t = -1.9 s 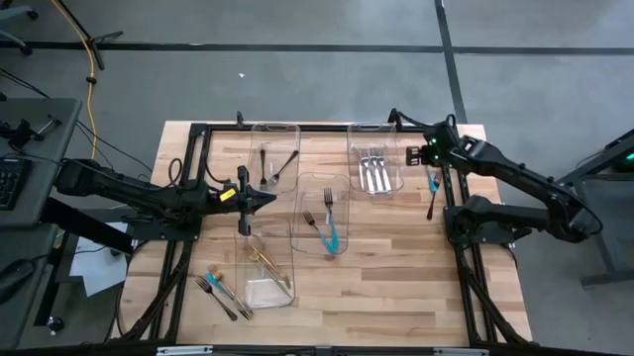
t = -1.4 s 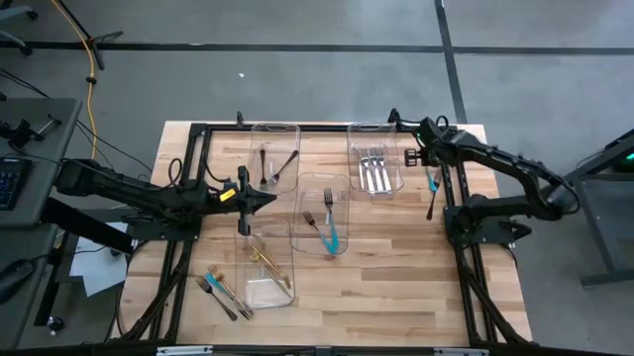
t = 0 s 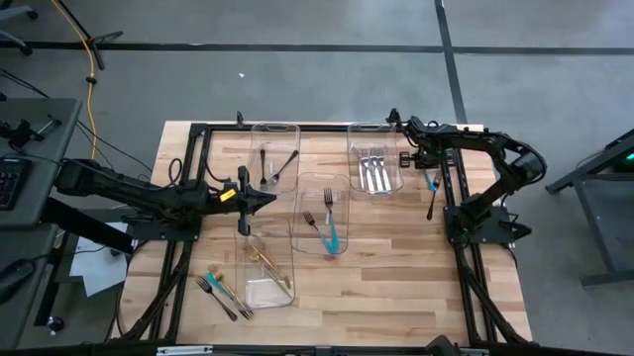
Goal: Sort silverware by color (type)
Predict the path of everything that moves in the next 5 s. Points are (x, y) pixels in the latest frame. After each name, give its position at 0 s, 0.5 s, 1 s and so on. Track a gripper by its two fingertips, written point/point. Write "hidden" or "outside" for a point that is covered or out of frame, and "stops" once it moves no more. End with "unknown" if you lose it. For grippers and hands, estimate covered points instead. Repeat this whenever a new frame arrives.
blue-handled fork: (428, 172) (428, 172) (429, 173) (414, 173) (377, 175) (352, 182) (336, 195) (322, 207) (315, 217) (322, 219) (323, 220)
robot's right gripper: (424, 172)/(427, 172) (425, 172)/(426, 172) (427, 169)/(427, 169) (414, 155)/(414, 155) (379, 159)/(379, 159) (331, 199)/(331, 199) (328, 203)/(328, 203) (323, 203)/(323, 203) (318, 214)/(318, 214) (319, 215)/(320, 213) (325, 212)/(327, 206)

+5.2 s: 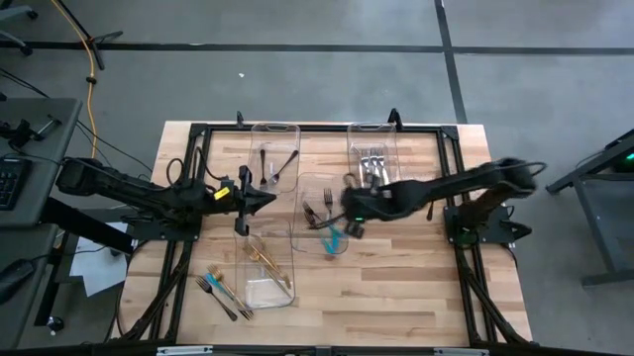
robot's left gripper: (277, 197)/(277, 197) (277, 199)/(277, 199) (278, 199)/(278, 199) (277, 227)/(277, 229) (261, 293)/(257, 304) (230, 312)/(226, 320) (231, 305)/(228, 310) (239, 295)/(236, 299) (224, 291)/(222, 296) (226, 287)/(224, 292) (226, 285)/(224, 290)
robot's right gripper: (346, 206)/(348, 200) (359, 192)/(362, 186) stops

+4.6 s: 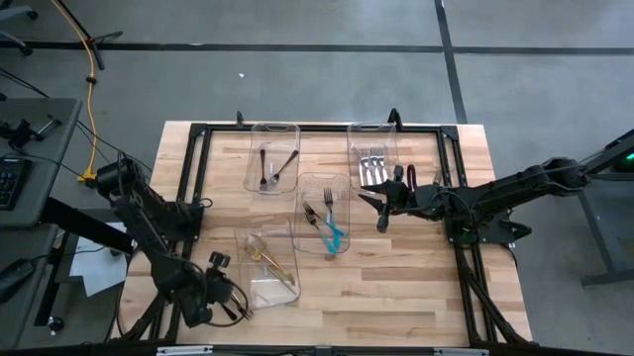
gold fork: (230, 289) (230, 289) (230, 289) (229, 290) (229, 291) (228, 291) (227, 292) (230, 283) (243, 260) (265, 239) (270, 234)
clear container with gold forks: (267, 263) (267, 263) (267, 263) (267, 263) (267, 263) (269, 256) (272, 248) stops
robot's left gripper: (225, 285)/(223, 290) (227, 285)/(224, 290) (228, 284)/(225, 289) (229, 285)/(226, 290) (230, 285)/(227, 290) (230, 284)/(228, 289) (228, 286)/(228, 287) (223, 287)/(222, 288) (254, 247)/(254, 248) (278, 229)/(278, 230) (276, 225)/(276, 225)

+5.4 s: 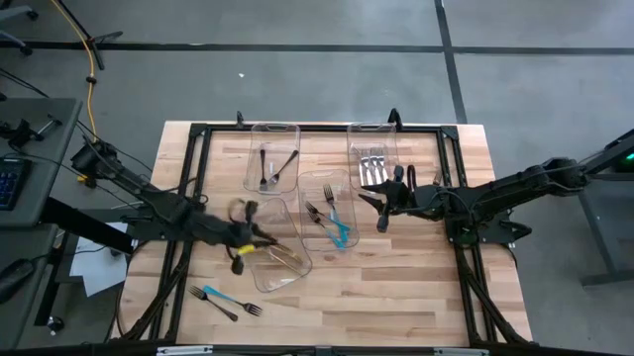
robot's left gripper: (278, 240)/(278, 241) (272, 247)/(272, 247) (273, 244)/(271, 248) (275, 244)/(271, 256) (249, 293)/(244, 307) (243, 300)/(239, 313) (240, 296)/(237, 308) (240, 295)/(237, 308) (241, 294)/(238, 307) (240, 294)/(238, 306) (239, 297)/(239, 297)

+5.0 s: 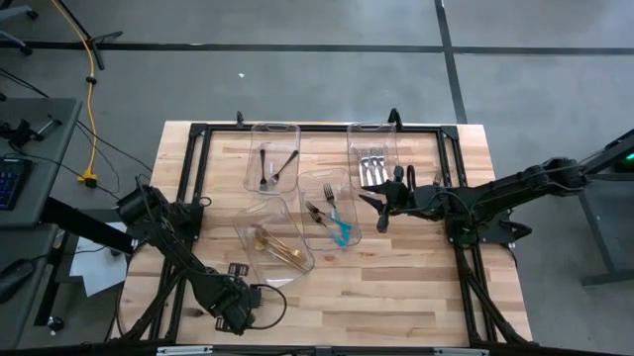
blue-handled fork: hidden hidden hidden (233, 253) (256, 216) (271, 194) (274, 192) (276, 189) (277, 186) (287, 192) (335, 212)
robot's left gripper: (239, 297)/(239, 297) (239, 296)/(239, 296) (231, 283)/(231, 283) (249, 236)/(249, 236) (277, 215)/(277, 215) (281, 194)/(281, 195) (282, 192)/(282, 192) (282, 191)/(282, 192) (283, 186)/(283, 186) (293, 193)/(293, 193) (335, 214)/(335, 214)
robot's right gripper: (359, 195)/(361, 188) (359, 195)/(361, 189) (359, 195)/(361, 188) (359, 195)/(361, 188) (359, 194)/(361, 188) (358, 186)/(361, 180) stops

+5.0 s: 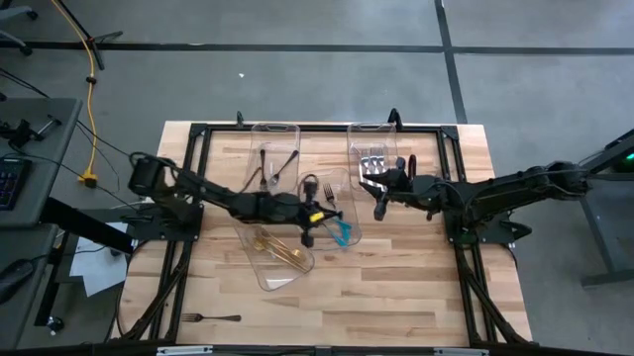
robot's left gripper: (335, 214)/(335, 214) (336, 212)/(336, 213) (338, 209)/(337, 216) (306, 187)/(309, 199) (267, 181)/(267, 193) (267, 182)/(268, 194) (267, 182)/(268, 194) (272, 194)/(271, 207) (262, 246)/(259, 258) (218, 298)/(217, 311) (208, 312)/(206, 325)

